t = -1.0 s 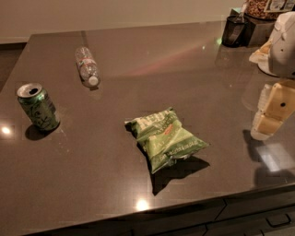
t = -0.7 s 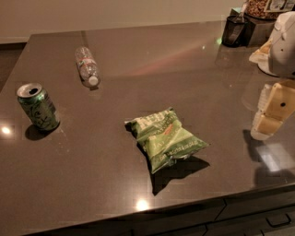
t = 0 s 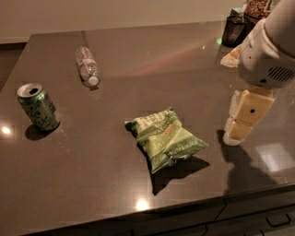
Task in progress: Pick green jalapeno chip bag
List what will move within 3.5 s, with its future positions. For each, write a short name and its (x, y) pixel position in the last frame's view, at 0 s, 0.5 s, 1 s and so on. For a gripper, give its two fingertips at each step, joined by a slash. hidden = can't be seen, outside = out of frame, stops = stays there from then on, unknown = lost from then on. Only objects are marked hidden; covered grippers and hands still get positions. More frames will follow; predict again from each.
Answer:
green jalapeno chip bag: (165, 138) (165, 138) (165, 138) (165, 138) (165, 137) (169, 125) (171, 107) (171, 95)
robot gripper: (230, 141)/(224, 62) (208, 151)/(201, 75) (186, 162)/(178, 88) (180, 167)/(174, 107) (175, 155)/(173, 128) (176, 136)/(177, 120) (179, 110)/(180, 96) (183, 99)/(184, 86)

